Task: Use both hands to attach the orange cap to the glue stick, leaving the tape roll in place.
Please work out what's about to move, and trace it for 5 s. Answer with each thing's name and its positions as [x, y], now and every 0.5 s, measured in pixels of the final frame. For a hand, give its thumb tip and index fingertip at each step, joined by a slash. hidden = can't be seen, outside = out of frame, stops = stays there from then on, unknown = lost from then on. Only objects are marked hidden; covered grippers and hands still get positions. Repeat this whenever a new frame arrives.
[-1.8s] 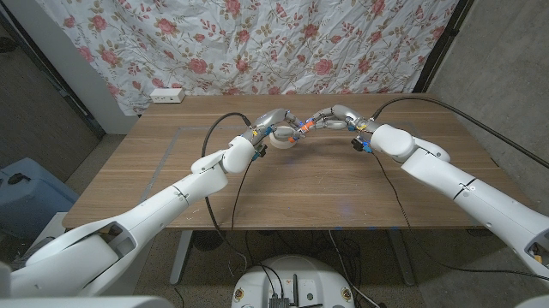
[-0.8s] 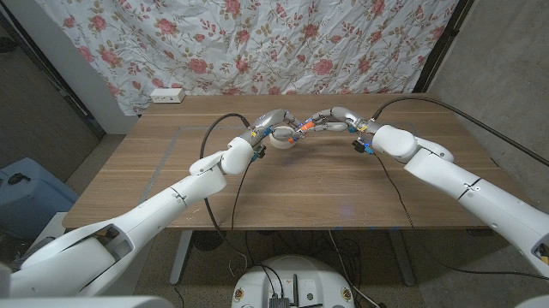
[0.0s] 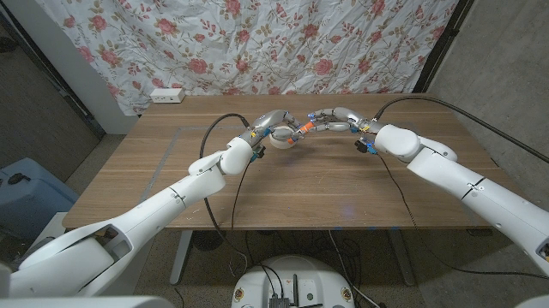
right hand: [311, 129]/[310, 118] [311, 124]/[311, 113] [311, 119]/[312, 108] [313, 112]/[315, 106] [318, 108]/[318, 105] [319, 109]/[318, 107] [319, 112]/[317, 109] [316, 114]/[314, 112] [312, 116]/[310, 113] stops

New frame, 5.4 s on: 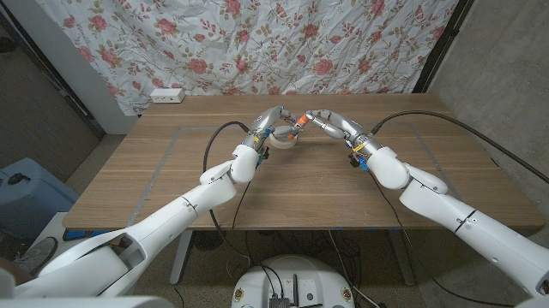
robot's right hand: [302, 117] [301, 119] [301, 120] [299, 120] [297, 121] [298, 123] [297, 124] [296, 127] [296, 129] [296, 130] [298, 126]

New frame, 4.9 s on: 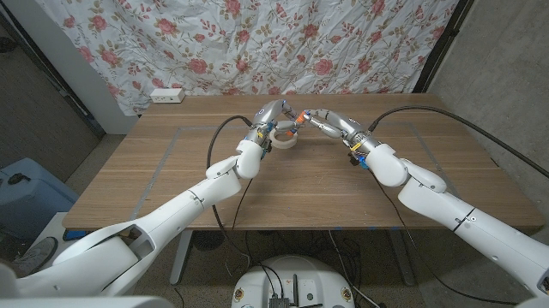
glue stick: [295, 126] [296, 127] [296, 127] [296, 128] [297, 129] [297, 130] [292, 134] [287, 137] [282, 140] [278, 143] [275, 146]
orange cap: [301, 118] [303, 118] [303, 118] [303, 119] [303, 120] [304, 121] [300, 125] [296, 129] [291, 132] [289, 135] [287, 140]
left hand: [294, 125]/[297, 120] [296, 126]/[298, 121] [296, 127]/[298, 121] [296, 127]/[298, 121] [297, 128]/[298, 122] [297, 128]/[298, 123] [292, 132]/[292, 127] [286, 134]/[288, 130] [281, 137]/[285, 133] [278, 140]/[282, 136] [275, 145]/[280, 139]
right hand: [308, 118]/[305, 112] [310, 118]/[306, 113] [311, 117]/[308, 113] [315, 114]/[313, 111] [320, 111]/[318, 108] [325, 108]/[323, 106] [330, 107]/[328, 105] [334, 107]/[331, 105] [338, 109]/[334, 106] [342, 113]/[336, 109] [347, 120]/[339, 113]

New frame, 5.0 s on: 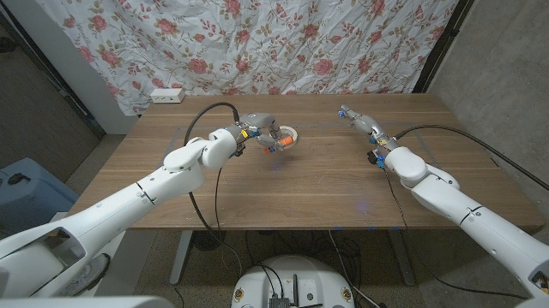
glue stick: [275, 146] [272, 151] [269, 157] [268, 160] [267, 163] [266, 166] stops
orange cap: [287, 140] [283, 147] [280, 153] [279, 157] [279, 162] [278, 166] stops
left hand: [275, 145]/[280, 139] [274, 151]/[277, 145] [272, 158]/[274, 151] [272, 162]/[274, 155] [271, 166]/[273, 158] [271, 170]/[272, 161] [270, 172]/[271, 162] [269, 172]/[270, 161] [269, 172]/[270, 160] [269, 172]/[269, 157] [269, 166]/[269, 151]
right hand: [347, 120]/[339, 113] [347, 125]/[341, 115] [347, 130]/[342, 118] [348, 133]/[344, 120] stops

